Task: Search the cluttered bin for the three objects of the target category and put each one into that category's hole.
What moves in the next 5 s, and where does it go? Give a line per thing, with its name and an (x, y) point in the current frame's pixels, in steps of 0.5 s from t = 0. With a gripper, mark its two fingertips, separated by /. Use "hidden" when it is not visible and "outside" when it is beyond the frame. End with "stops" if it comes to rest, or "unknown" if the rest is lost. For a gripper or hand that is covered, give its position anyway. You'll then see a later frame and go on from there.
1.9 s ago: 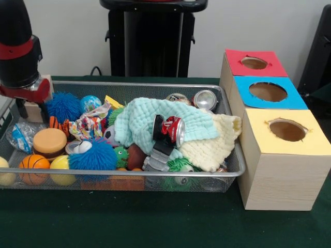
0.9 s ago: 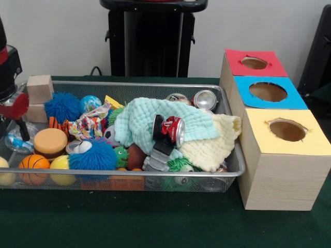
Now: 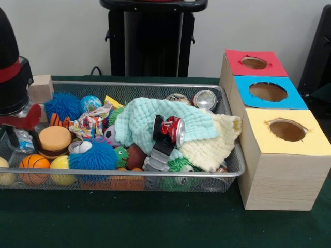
gripper: (32, 151)/(14, 148) (33, 151)/(15, 148) (29, 148)/(15, 146) (24, 147)/(24, 147) (36, 149)/(18, 147) (35, 149)/(16, 146) (30, 145)/(11, 142) (18, 151)/outside (27, 160)/(9, 157) (20, 147)/(2, 143) (15, 136)/outside

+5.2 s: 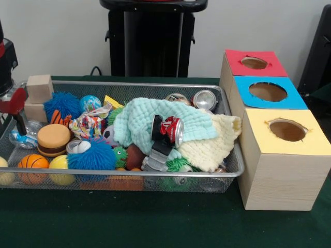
gripper: (15, 135)/outside (18, 130)/(0, 127) (28, 119)/(10, 116) (40, 119)/(22, 117) (44, 122)/(25, 120) (55, 128)/(37, 126) (55, 129)/(38, 128) (34, 126)/(17, 124) (26, 126)/(9, 123) (24, 128)/(7, 126) (20, 142)/(2, 139)

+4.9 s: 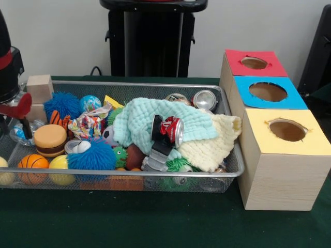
gripper: (22, 139)/(4, 136) (20, 143)/(2, 140) (19, 137)/(1, 134) (16, 132)/outside (24, 145)/(6, 142) (29, 152)/(11, 149) (27, 148)/(9, 145) (21, 138)/(4, 134) (18, 122)/(1, 117) (15, 115)/outside (24, 114)/(7, 109)

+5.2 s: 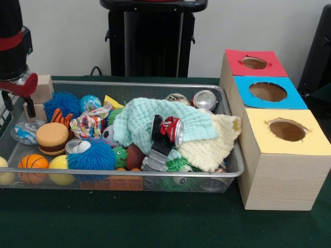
crushed clear plastic bottle: (27, 132) (27, 132) (27, 132) (28, 132) (32, 131) (32, 132) (34, 132) (35, 132) (33, 130) stops
toy hamburger: (52, 139) (52, 139) (52, 140) (51, 141) (50, 142) (51, 143) (51, 144) (50, 144) (49, 144) stops
gripper: (25, 117)/(8, 113) (31, 127)/(15, 123) (32, 127)/(15, 123) (32, 130)/(15, 126) (31, 137)/(14, 133) (30, 139)/(13, 135) (20, 137)/(18, 137) (19, 137)/(19, 137) (25, 139)/(14, 136) (28, 141)/(12, 137) (24, 149)/(12, 146)

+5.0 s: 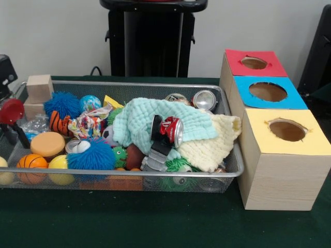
toy hamburger: (48, 146) (48, 146) (54, 144) (58, 140) (59, 135) (57, 131) (54, 136) (52, 140) stops
striped toy tiger: (62, 123) (62, 123) (62, 123) (63, 121) (63, 118) (62, 116) (62, 117) (61, 119) stops
gripper: (24, 149)/(12, 146) (24, 146)/(16, 147) (41, 150)/(32, 152) (65, 154)/(52, 157) (72, 146)/(59, 149) (65, 137)/(51, 140) (55, 130)/(41, 133) (56, 129)/(43, 132) (55, 129)/(41, 132) (28, 114)/(12, 115) outside

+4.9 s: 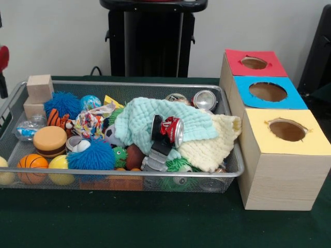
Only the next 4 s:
gripper: outside outside outside outside (8, 96)/outside (18, 99)/outside (39, 96)/(21, 93) (41, 96)/(24, 93) (51, 108)/(34, 106)

